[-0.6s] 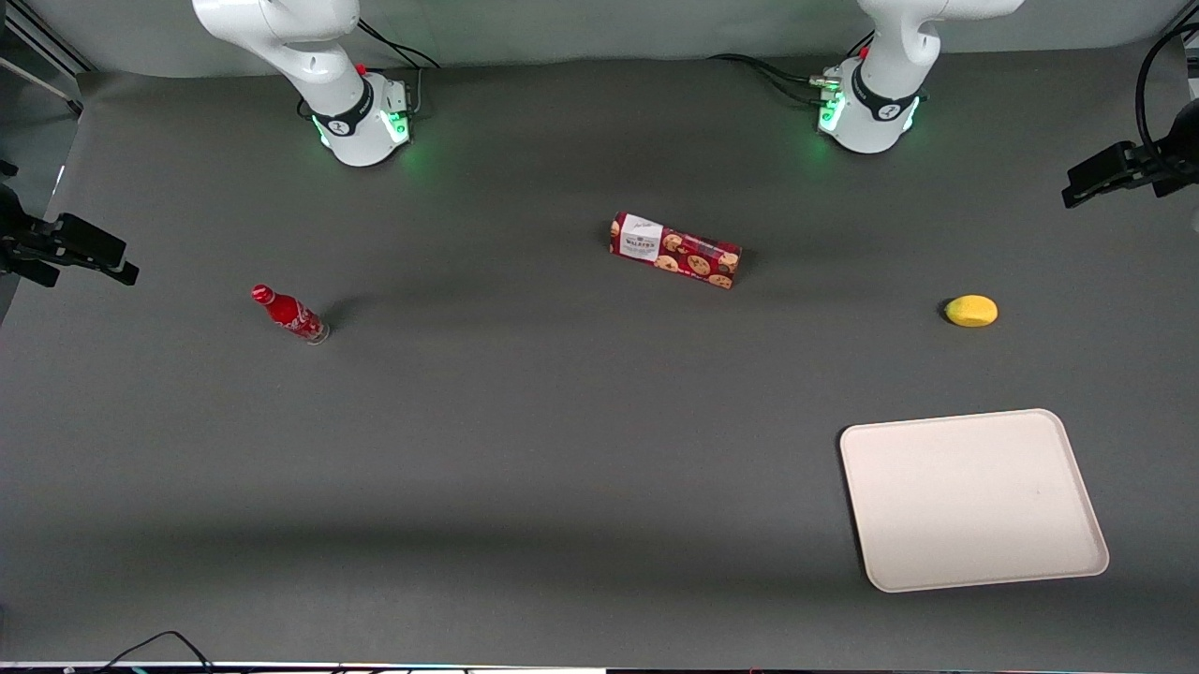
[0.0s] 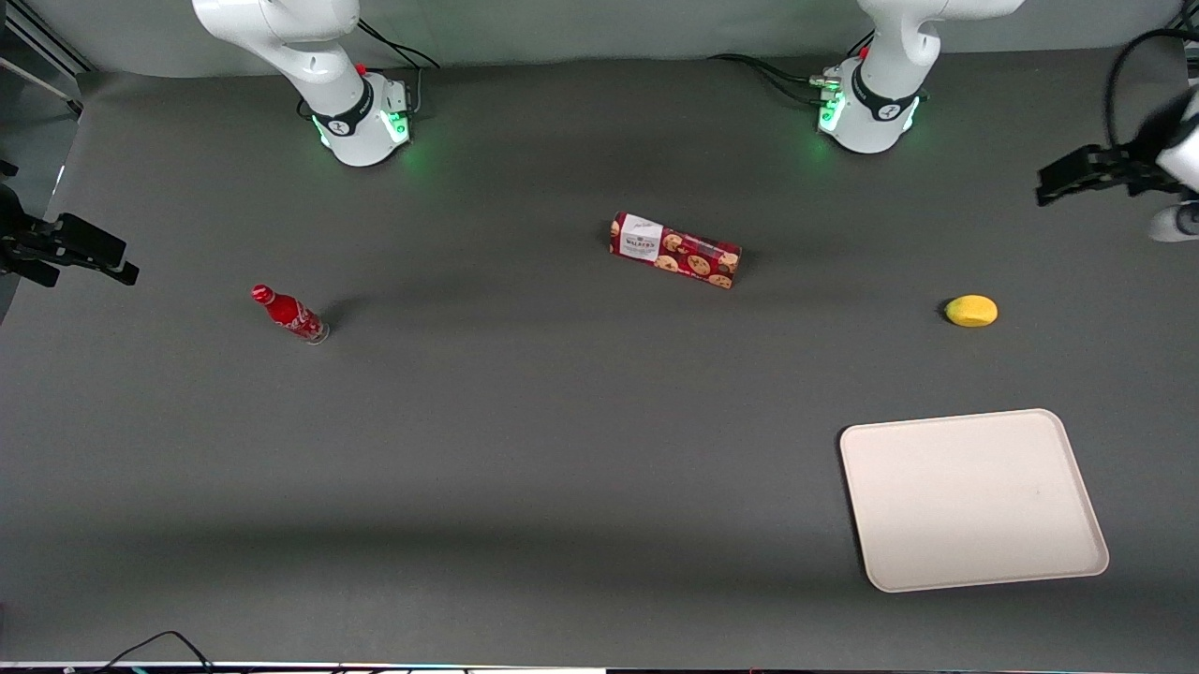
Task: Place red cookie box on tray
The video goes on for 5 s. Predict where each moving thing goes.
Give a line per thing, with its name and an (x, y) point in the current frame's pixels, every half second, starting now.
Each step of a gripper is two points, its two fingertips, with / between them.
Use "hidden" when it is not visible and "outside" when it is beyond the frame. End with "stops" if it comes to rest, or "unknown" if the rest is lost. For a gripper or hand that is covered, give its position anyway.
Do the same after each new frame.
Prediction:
red cookie box: (674, 251) (674, 251) (674, 251) (674, 251) (675, 252) (675, 255) (676, 258) (705, 258) (779, 251) (854, 244) (1034, 277)
gripper: (1045, 200)/(1130, 190) (894, 186)/(959, 150) (741, 219)/(776, 171) (700, 236)/(724, 193) (702, 260)/(725, 221) (699, 270)/(722, 233) (705, 266)/(712, 253) (711, 274)/(714, 266) (725, 256)/(729, 246) (869, 263)/(877, 253) (1103, 296)/(1118, 289)

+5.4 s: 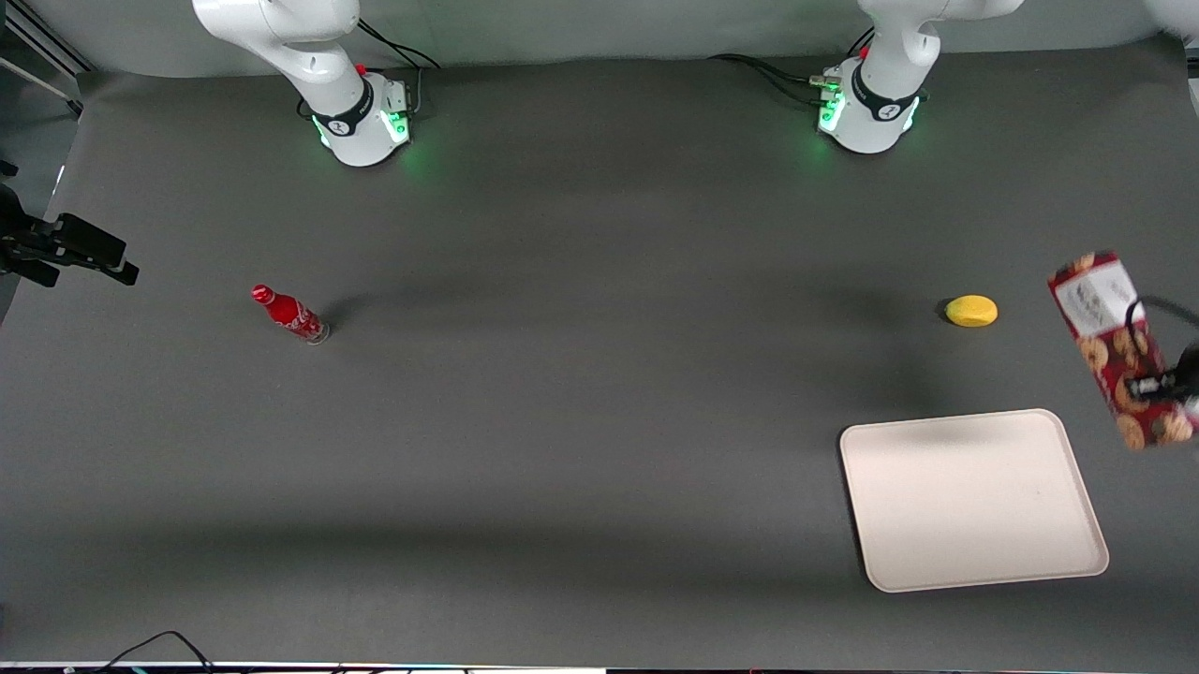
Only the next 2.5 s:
red cookie box: (1120, 350) (1066, 432) (1064, 470) stops
gripper: (1147, 396)/(1163, 394) (1086, 475)/(1099, 475) (1081, 512)/(1094, 512) (1078, 508)/(1132, 508) (1149, 436)/outside (1141, 252)/outside

